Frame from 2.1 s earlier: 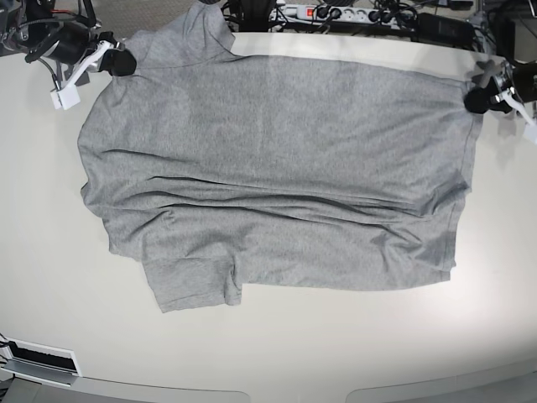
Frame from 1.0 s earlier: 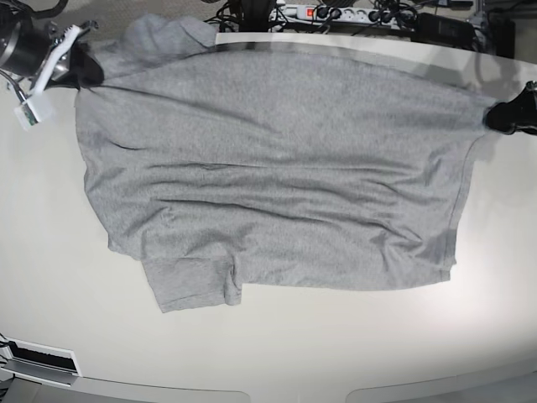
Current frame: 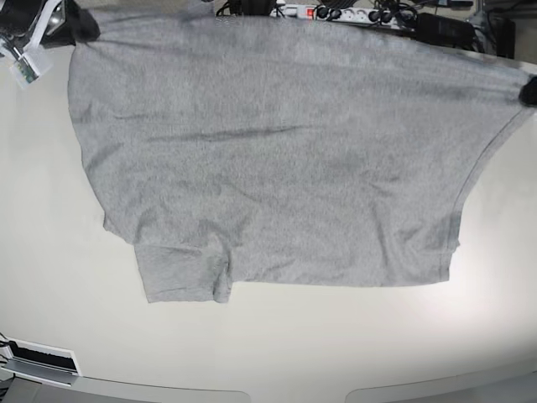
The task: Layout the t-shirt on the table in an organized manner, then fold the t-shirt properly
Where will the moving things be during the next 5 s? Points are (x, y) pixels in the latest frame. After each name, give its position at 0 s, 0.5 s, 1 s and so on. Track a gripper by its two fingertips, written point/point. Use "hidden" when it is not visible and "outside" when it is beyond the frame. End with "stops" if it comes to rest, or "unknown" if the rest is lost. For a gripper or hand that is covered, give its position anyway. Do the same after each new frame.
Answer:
grey t-shirt: (272, 148) (271, 148) (271, 148) (270, 152) (270, 158) (271, 151) (271, 145) (272, 136) (270, 130) (268, 141) (270, 153)
robot's left gripper: (533, 91)/(532, 91) (523, 67)/(522, 66) (527, 95)/(526, 95) (499, 112)/(498, 111) (502, 125)/(501, 124) (507, 87)/(506, 86) (526, 73)/(525, 72) (523, 46)/(522, 45) (512, 24)/(511, 22) (521, 92)/(520, 90) (503, 115)/(502, 114)
robot's right gripper: (101, 33)/(98, 36) (93, 31)/(90, 34) (98, 51)/(95, 54) (99, 87)/(97, 89) (93, 106)/(90, 108) (103, 63)/(100, 65) (104, 47)/(102, 50) (102, 37)/(99, 40) (86, 30)/(83, 32) (89, 62)/(86, 65) (99, 108)/(97, 110)

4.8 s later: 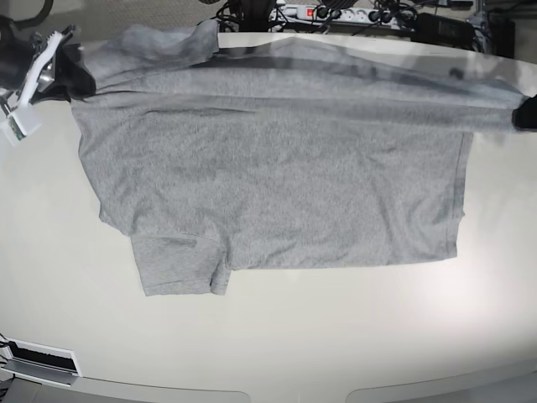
grey t-shirt: (268, 152) (271, 155) (272, 162) (270, 163) (269, 164) (269, 164) (270, 166) (272, 170) stops
robot's left gripper: (524, 114)/(523, 113) (489, 131)/(488, 131) (494, 145)/(485, 141) (506, 147)/(489, 138) (506, 148)/(489, 138) (506, 147)/(489, 138) (503, 149)/(489, 141) (503, 149)/(489, 141) (503, 147)/(488, 138) (503, 144)/(489, 135) (526, 122)/(512, 119)
robot's right gripper: (97, 90)/(94, 92) (98, 130)/(95, 131) (98, 142)/(81, 153) (118, 97)/(101, 110) (142, 60)/(122, 69) (152, 50)/(135, 54) (162, 66)/(161, 67) (160, 136)/(159, 137) (135, 189)/(133, 190) (124, 213)/(99, 219) (143, 152)/(127, 163)

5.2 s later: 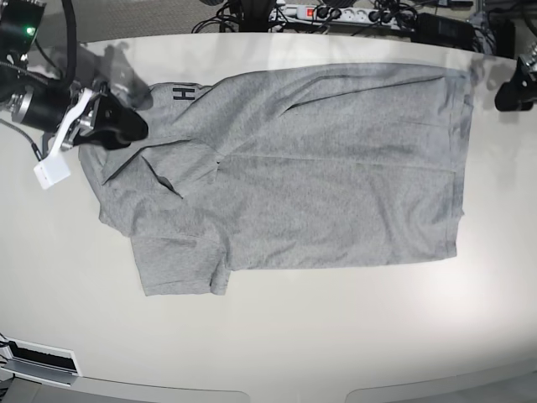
robot's left gripper: (514, 98)/(501, 97) (495, 114)/(478, 114) (486, 104)/(468, 105) (467, 94)/(451, 93) (459, 87)/(445, 85) (454, 93)/(453, 93) (469, 92)/(459, 91) (474, 82)/(459, 84) (466, 84)/(451, 85) (451, 89)/(451, 89) (455, 94)/(454, 94)
robot's right gripper: (145, 135)/(130, 145) (147, 115)/(131, 125) stops

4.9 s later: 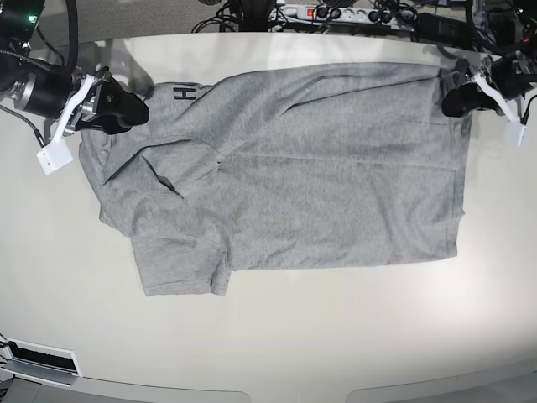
robot's left gripper: (451, 99)/(450, 99) (479, 84)/(459, 88) (472, 80)/(452, 83) (478, 78)/(457, 78) (479, 88)/(458, 85) (471, 93)/(451, 87) (471, 90)/(451, 84) (451, 86)/(445, 85) (455, 93)/(455, 93) (462, 130)/(461, 129) (470, 161)/(469, 160)

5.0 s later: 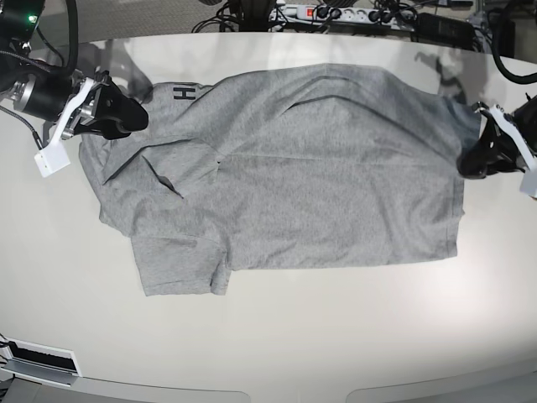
robot's left gripper: (470, 161)/(469, 160) (501, 167)/(500, 167) (507, 176)/(507, 176) (534, 188)/(511, 186) (519, 119)/(503, 120) (504, 117)/(489, 116) (499, 138)/(486, 137) (460, 163)/(459, 163) (425, 135)/(425, 135) (428, 124)/(428, 124) (433, 87)/(433, 86)
robot's right gripper: (146, 124)/(130, 134) (146, 124)/(130, 134) (146, 124)/(130, 134) (146, 126)/(130, 136) (145, 133)/(129, 144) (145, 133)/(129, 144) (145, 134)/(129, 144) (152, 168)/(151, 168) (148, 137)/(147, 137) (135, 129)/(134, 130) (143, 93)/(142, 94)

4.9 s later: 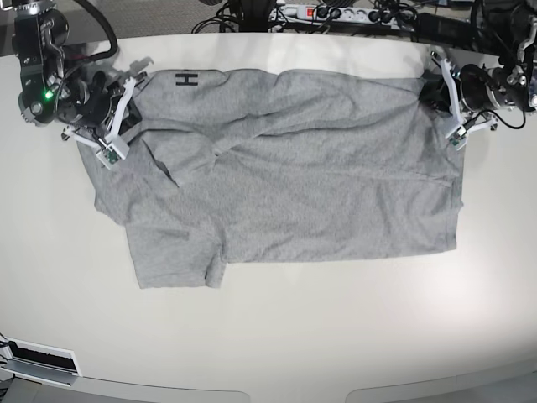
grey t-shirt: (267, 167) (267, 145) (265, 132) stops
robot's left gripper: (430, 89)/(430, 89) (450, 68)/(450, 68) (446, 48)/(446, 48) (452, 95)/(452, 94) (512, 200)/(508, 201) (489, 201)/(475, 203) (454, 209)/(438, 211) (437, 201)/(436, 201) (438, 201)/(437, 202) (438, 202)/(436, 202) (439, 208)/(437, 208)
robot's right gripper: (142, 99)/(141, 100) (137, 67)/(136, 68) (134, 65)/(133, 66) (118, 92)/(117, 93) (137, 100)/(136, 101) (152, 93)/(134, 113) (152, 95)/(133, 114) (130, 154)/(101, 171) (117, 223)/(89, 225) (141, 209)/(121, 203) (141, 224)/(139, 224)

